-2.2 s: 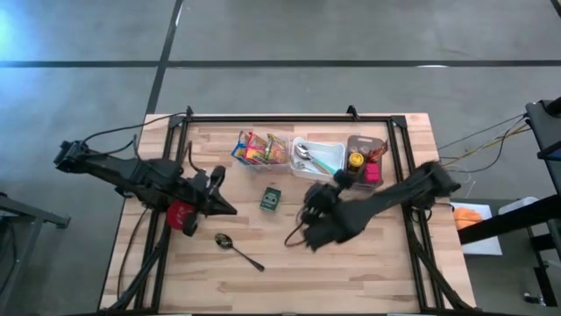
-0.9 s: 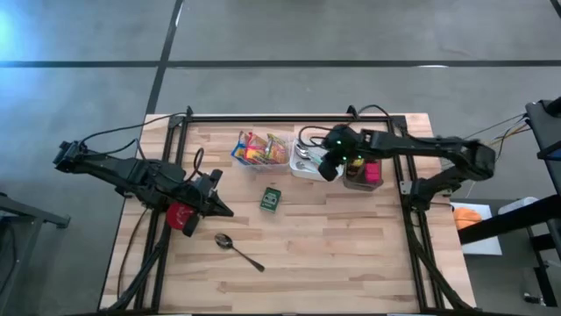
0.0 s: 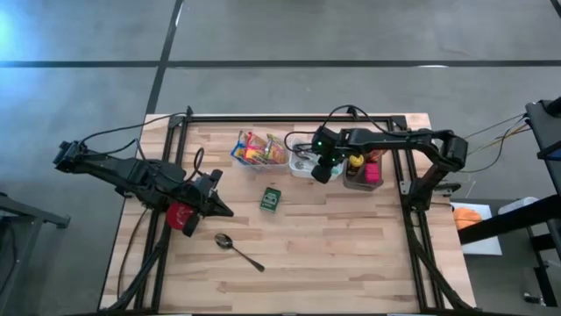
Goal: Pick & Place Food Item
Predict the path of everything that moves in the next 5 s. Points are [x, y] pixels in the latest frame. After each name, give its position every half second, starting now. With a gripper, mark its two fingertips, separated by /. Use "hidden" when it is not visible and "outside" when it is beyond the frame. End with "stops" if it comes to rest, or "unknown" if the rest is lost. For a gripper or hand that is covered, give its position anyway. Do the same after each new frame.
robot's left gripper: [234, 215]/[234, 215] [234, 215]/[234, 215] [234, 215]/[234, 215] [233, 215]/[233, 215] [239, 203]/[239, 203] [237, 150]/[237, 150] [244, 183]/[244, 183] [244, 205]/[244, 205] [238, 236]/[238, 236] stops
robot's right gripper: [320, 164]/[320, 164] [321, 165]/[322, 165] [320, 169]/[324, 162] [316, 162]/[323, 154] [312, 172]/[320, 163] [312, 159]/[319, 148] [314, 172]/[321, 162] [317, 202]/[320, 189] [318, 205]/[320, 192] [322, 204]/[325, 192] [323, 204]/[325, 192]

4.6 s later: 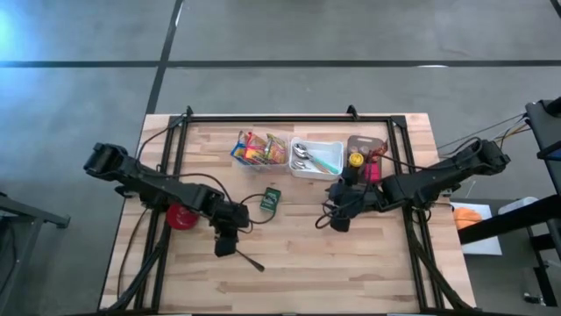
dark metal spoon: [238, 251] [238, 251] [238, 251] [239, 251] [241, 250] [246, 248] [266, 246] [279, 246] [281, 247] stops
robot's left gripper: [237, 241]/[237, 241] [240, 238]/[241, 240] [239, 244]/[236, 256] [237, 245]/[233, 257] [239, 245]/[238, 247] [238, 247]/[238, 248] [262, 249]/[262, 249] [279, 247]/[279, 247] [281, 250]/[281, 250] stops
robot's right gripper: [322, 204]/[326, 192] [323, 204]/[325, 192] [323, 205]/[325, 192] [324, 204]/[327, 192] [325, 206]/[327, 194] [325, 208]/[328, 195] [323, 225]/[321, 213] [307, 244]/[302, 236] [300, 241]/[295, 233] [297, 239]/[295, 237] [295, 236]/[295, 236]

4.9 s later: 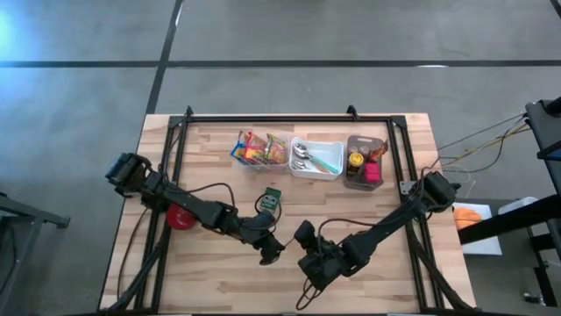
dark metal spoon: [283, 247] [289, 237] [294, 228] [300, 215] [306, 188] [312, 162] [315, 153] [315, 156] [319, 159] stops
robot's left gripper: [284, 248]/[284, 248] [288, 247]/[289, 249] [287, 243]/[289, 249] [264, 232]/[262, 241] [255, 226]/[253, 235] [254, 226]/[252, 235] [247, 225]/[246, 235] stops
robot's right gripper: [296, 236]/[295, 236] [296, 237]/[296, 237] [298, 235]/[297, 235] [308, 212]/[308, 212] [320, 183]/[320, 182] [324, 159]/[324, 159] [324, 157]/[325, 156] [326, 162]/[326, 162] [330, 167]/[330, 167] stops

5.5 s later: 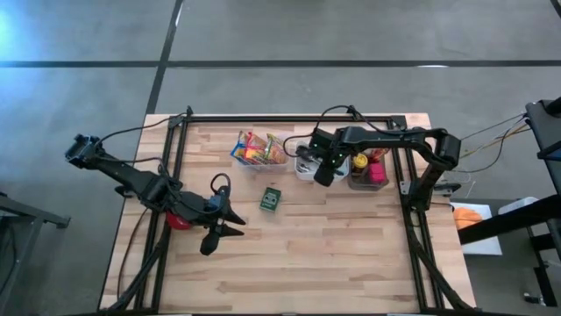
robot's left gripper: [245, 224]/[244, 234] [246, 222]/[244, 232] [253, 208]/[254, 218] [265, 203]/[268, 210] [282, 192]/[288, 199] [270, 204]/[285, 211] [263, 198]/[279, 203] [262, 200]/[279, 206] [262, 200]/[278, 206] [262, 197]/[279, 204] [258, 196]/[275, 203]
robot's right gripper: [324, 171]/[326, 167] [317, 169]/[322, 161] [324, 181]/[330, 172] [320, 220]/[321, 208] stops

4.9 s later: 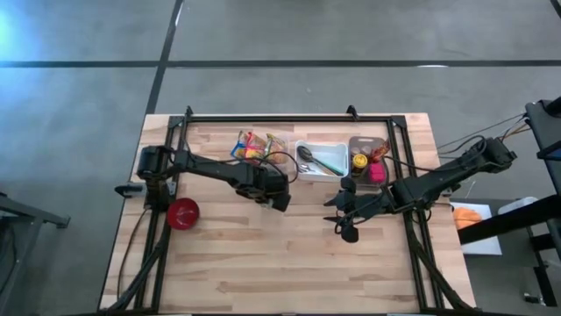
green spice tin: [270, 197] [270, 196] [269, 195] [287, 213] [298, 225] [300, 227] [300, 230] stops
robot's left gripper: [260, 196]/[277, 203] [259, 196]/[269, 200] [263, 200]/[268, 203] [289, 215]/[292, 220] [295, 228]/[296, 234] [297, 228]/[298, 234] [297, 231]/[298, 237] stops
robot's right gripper: [324, 219]/[324, 207] [324, 219]/[324, 207] [323, 219]/[324, 207] [315, 238]/[311, 225] [310, 233]/[307, 220] [309, 231]/[307, 218] [306, 227]/[305, 214] [307, 227]/[306, 214] [308, 235]/[305, 211] [302, 246]/[297, 220] [297, 251]/[292, 225]

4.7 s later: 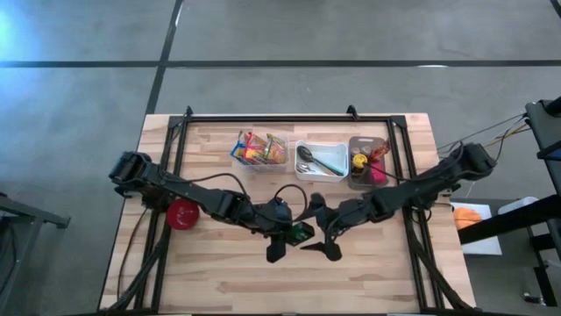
green spice tin: [300, 233] [298, 233] [297, 232] [296, 234] [295, 236] [297, 240] [301, 233] [331, 199] [356, 172] stops
robot's left gripper: [297, 234]/[298, 240] [297, 235]/[297, 241] [296, 235]/[296, 242] [293, 238]/[294, 244] [293, 236]/[294, 243] [294, 237]/[296, 249] [283, 223]/[289, 241] [274, 225]/[276, 248] [267, 214]/[272, 237] [265, 212]/[269, 235] [264, 212]/[268, 234]
robot's right gripper: [300, 249]/[294, 223] [294, 248]/[291, 229] [295, 245]/[293, 234] [299, 255]/[295, 240] [296, 247]/[295, 239] [297, 249]/[295, 241] [302, 239]/[301, 232] [344, 194]/[346, 188] [363, 180]/[365, 173] stops

